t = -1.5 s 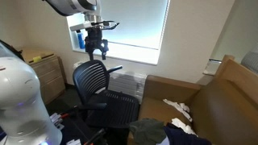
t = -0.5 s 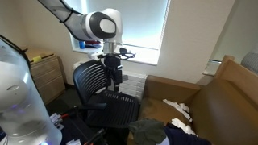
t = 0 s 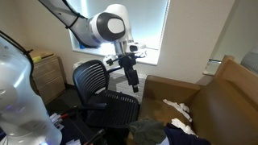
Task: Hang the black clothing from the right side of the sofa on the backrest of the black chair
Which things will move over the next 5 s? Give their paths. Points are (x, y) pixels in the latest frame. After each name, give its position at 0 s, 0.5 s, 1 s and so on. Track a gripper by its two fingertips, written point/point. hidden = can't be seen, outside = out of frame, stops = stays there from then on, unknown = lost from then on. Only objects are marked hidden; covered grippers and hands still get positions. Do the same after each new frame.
gripper: (137, 90)/(131, 84) (144, 128)/(142, 112) (166, 143)/(162, 126) outside outside/(216, 137) outside/(211, 143) outside/(200, 142) outside/(191, 142) outside outside outside

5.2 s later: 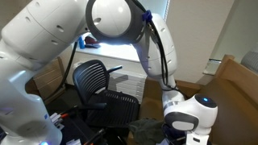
black clothing: (187, 139) (188, 138) (194, 129) (197, 112) (186, 92) (167, 69) (148, 47) (148, 57) (128, 56) (121, 58) (114, 59)
gripper: outside outside (208, 112)/(209, 111) (214, 72)/(215, 71) (216, 66)/(216, 65) (190, 35)/(190, 35) (158, 17)/(158, 16) (153, 17)/(153, 16) (124, 29)/(124, 29) (121, 22)/(121, 21) (108, 31)/(108, 31)

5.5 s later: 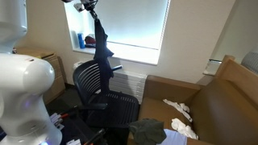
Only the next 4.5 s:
black clothing: (103, 58) (101, 63) (98, 70) (97, 73) (99, 75) (99, 73) (97, 72) (94, 72) (92, 72) (93, 77)
gripper: (98, 24)/(98, 23) (94, 31)/(94, 30) (86, 41)/(86, 41) (85, 47)/(85, 47) (92, 51)/(92, 51) (89, 46)/(89, 45) (74, 31)/(73, 30) (72, 28)/(71, 27) (71, 39)/(71, 39) (71, 41)/(69, 38)

